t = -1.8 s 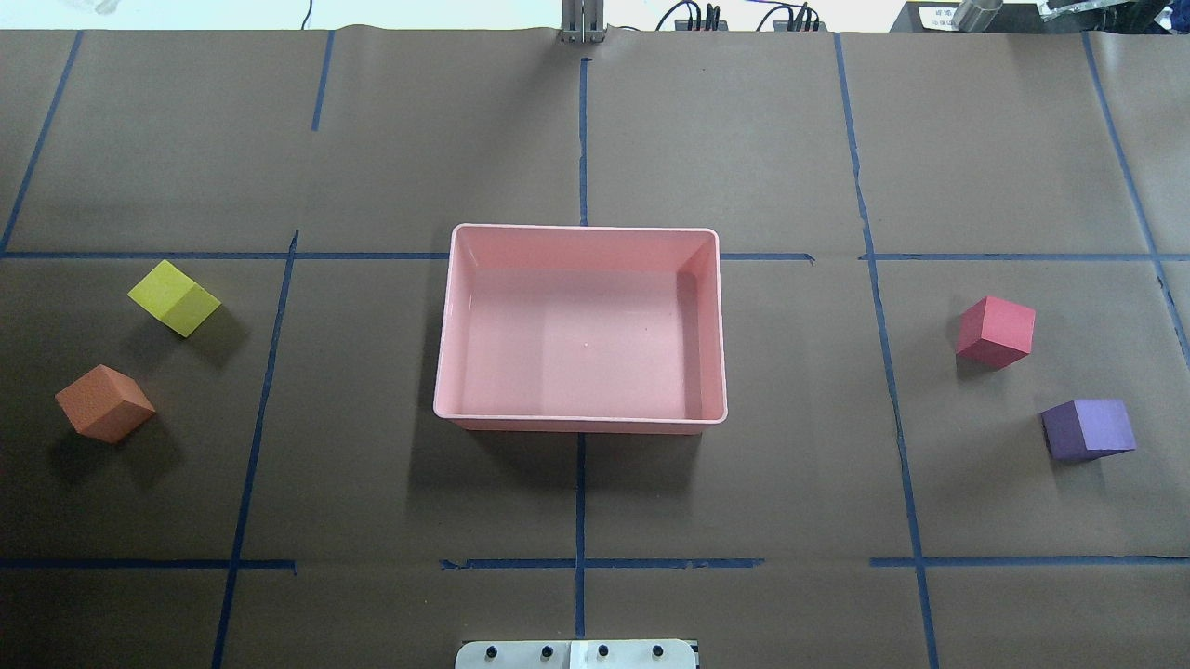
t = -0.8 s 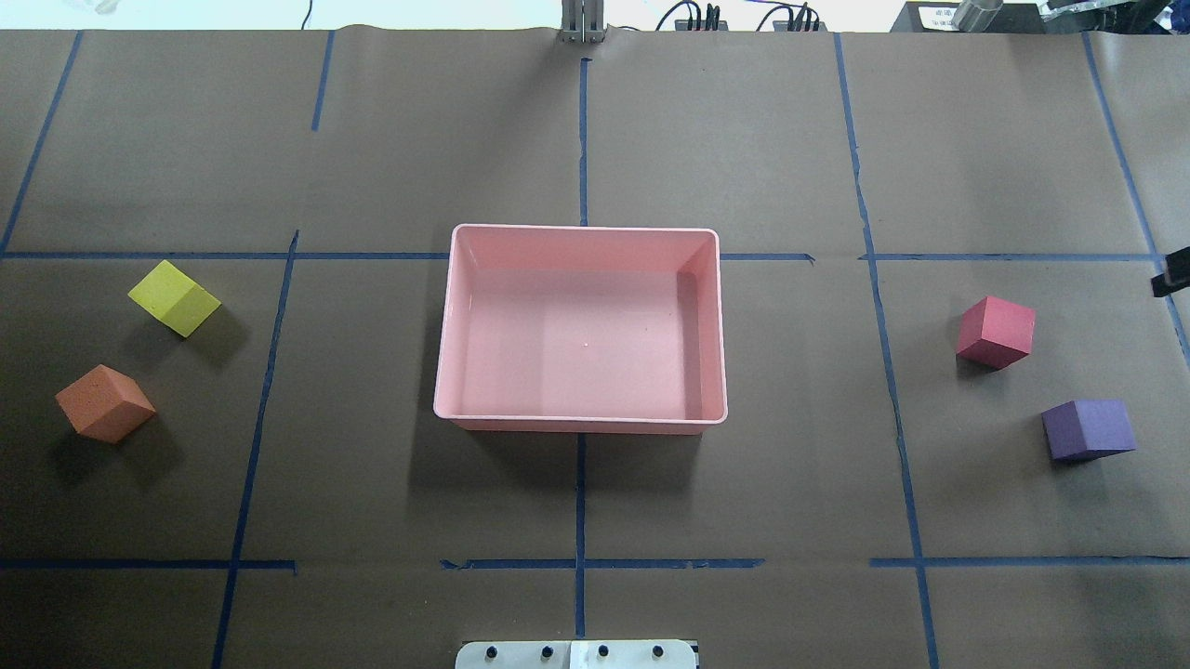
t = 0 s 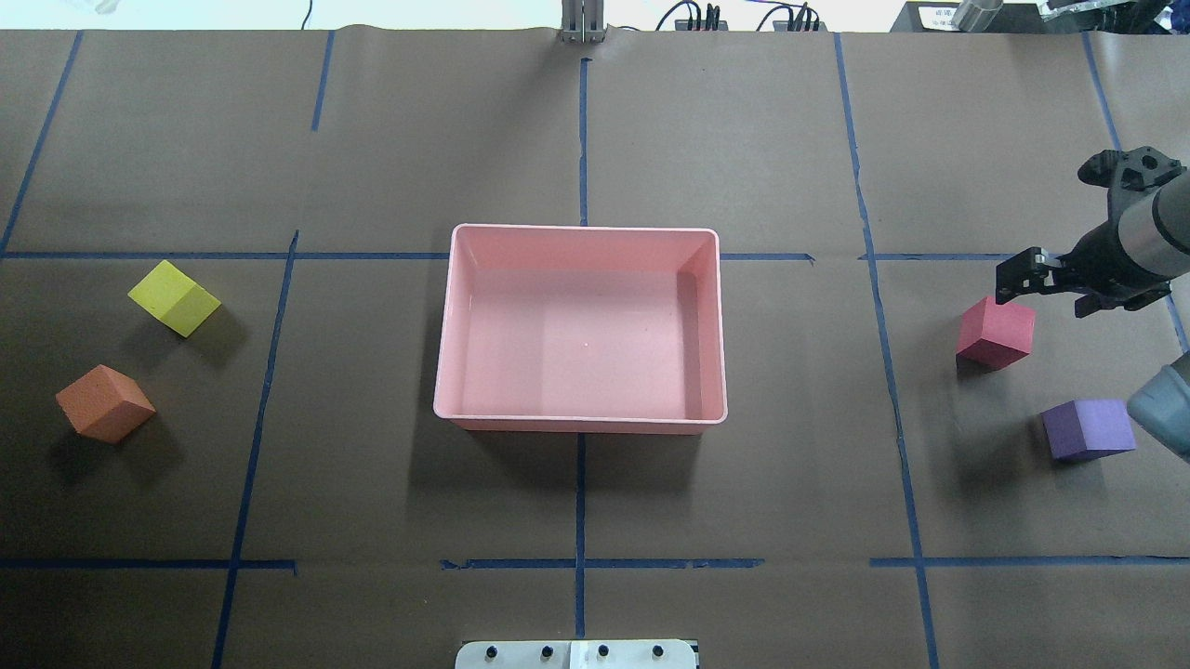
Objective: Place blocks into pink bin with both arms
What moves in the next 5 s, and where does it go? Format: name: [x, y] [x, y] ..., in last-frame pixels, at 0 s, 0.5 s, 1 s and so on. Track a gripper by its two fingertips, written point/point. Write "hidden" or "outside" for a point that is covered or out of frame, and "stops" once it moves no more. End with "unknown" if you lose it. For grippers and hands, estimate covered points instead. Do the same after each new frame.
red block: [995, 333] [995, 333] [995, 333] [995, 333] [954, 301] [883, 275] [745, 260] [592, 306] [518, 332] [506, 325] [506, 325]
robot's left gripper: outside outside outside outside outside outside outside outside outside outside/[16, 235] [80, 225]/[128, 257]
robot's right gripper: [999, 298]/[1073, 309] [975, 314]/[1048, 323] [971, 331]/[1043, 338] [965, 346]/[1027, 350] [939, 327]/[986, 330] [831, 263]/[877, 267] [649, 261]/[701, 273] [545, 296]/[612, 313] [589, 261]/[670, 276] [729, 206]/[809, 208] [902, 192]/[979, 181]

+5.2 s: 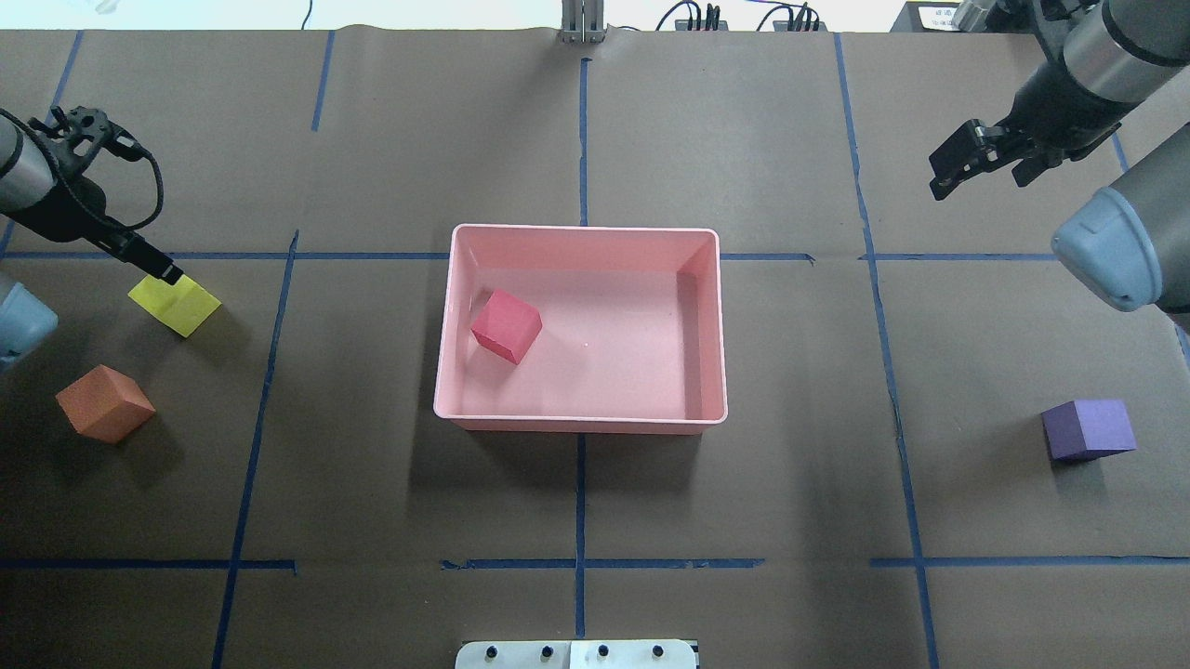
yellow block: [173, 297] [176, 300] [184, 306] [191, 303] [265, 242] [411, 293] [559, 349] [666, 389] stops
robot's left gripper: [115, 246]/[164, 276] [149, 282]/[199, 309] [159, 297]/[205, 321] [181, 288]/[213, 304] [246, 238]/[285, 248] [386, 233]/[432, 234] [489, 295]/[560, 294] [496, 308]/[576, 308] [498, 314]/[578, 315] stops
robot's right gripper: [934, 193]/[1010, 180] [951, 198]/[1027, 185] [956, 203]/[1032, 190] [989, 214]/[1063, 197] [1124, 250]/outside outside outside [1107, 392]/[1174, 381] [1069, 414]/[1134, 405] [1063, 435]/[1124, 424] [1053, 428]/[1094, 421]

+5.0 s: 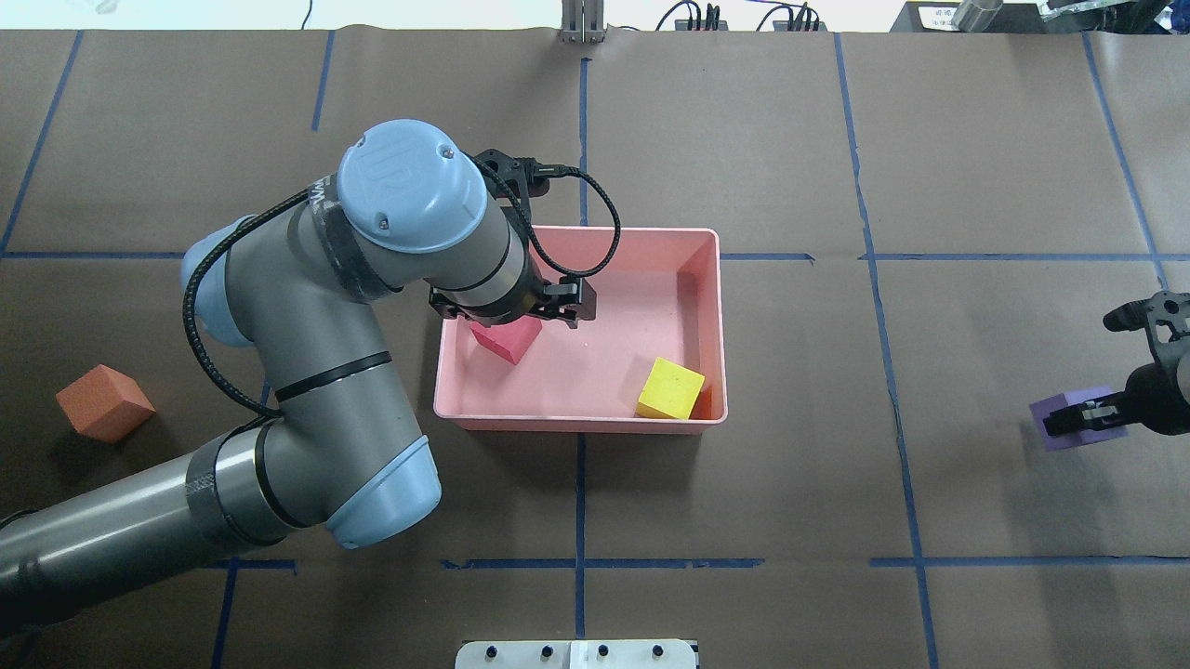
purple block: [1078, 418] [957, 343] [787, 298] [658, 301] [584, 322] stops
orange block: [106, 403] [106, 403] [106, 403] [106, 403] [106, 403] [106, 403] [106, 403] [106, 403] [113, 404] [154, 385] [250, 313]
robot's left gripper: [490, 319]/[570, 320] [433, 325]/[510, 341] [310, 295]/[378, 328] [181, 294]/[239, 336] [91, 346]/[134, 398] [59, 370]/[97, 422] [57, 377]/[98, 424] [58, 387]/[101, 430] [78, 399]/[111, 434] [124, 383]/[147, 407] [216, 308]/[247, 325]
robot's right gripper: [1049, 426]/[1090, 418] [930, 351]/[974, 349] [758, 288]/[807, 294] [614, 267]/[667, 279] [571, 266]/[647, 282] [600, 279]/[676, 294] [615, 286]/[692, 299] [621, 289]/[697, 302] [624, 281]/[700, 294] [670, 239]/[749, 250] [795, 201]/[873, 201]

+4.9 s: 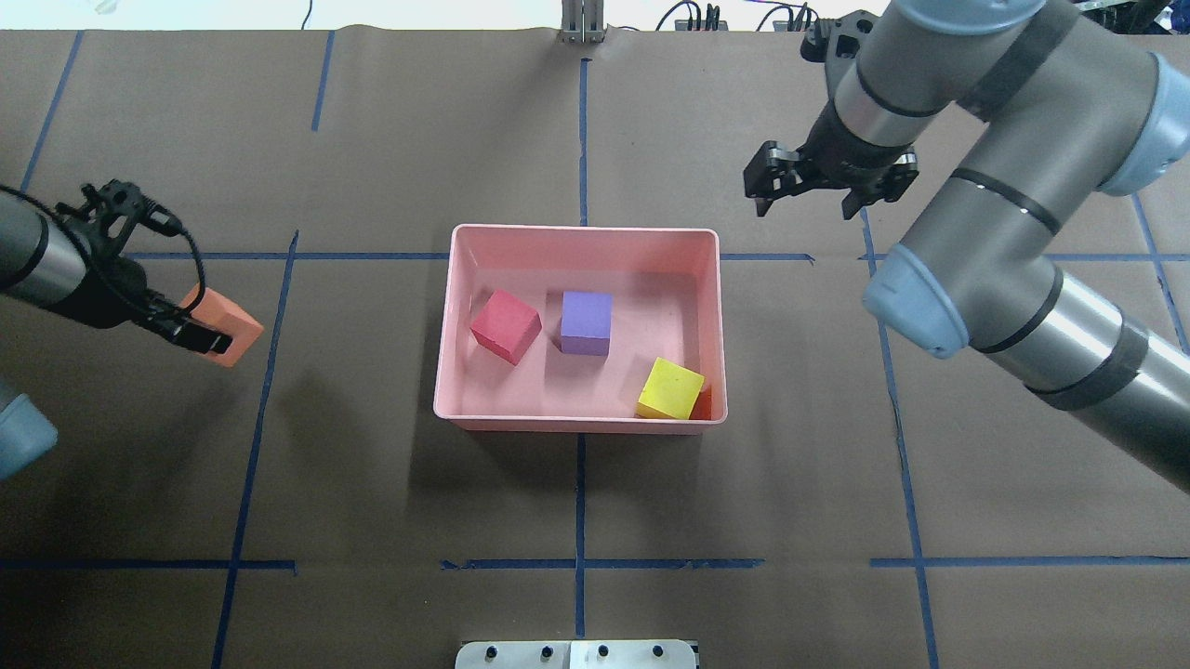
orange block: [218, 327] [343, 272] [451, 289] [543, 380] [564, 390] stops
robot's left gripper: [188, 327]/[217, 346] [312, 264]/[352, 273] [437, 294]/[485, 297] [490, 354]/[561, 356] [430, 346]/[513, 356] [251, 256]/[324, 286] outside/[38, 256] outside outside outside outside
robot's right gripper: [761, 209]/[840, 212] [900, 191]/[977, 180] [1071, 195]/[1143, 174] [1152, 218]/outside outside outside outside stops

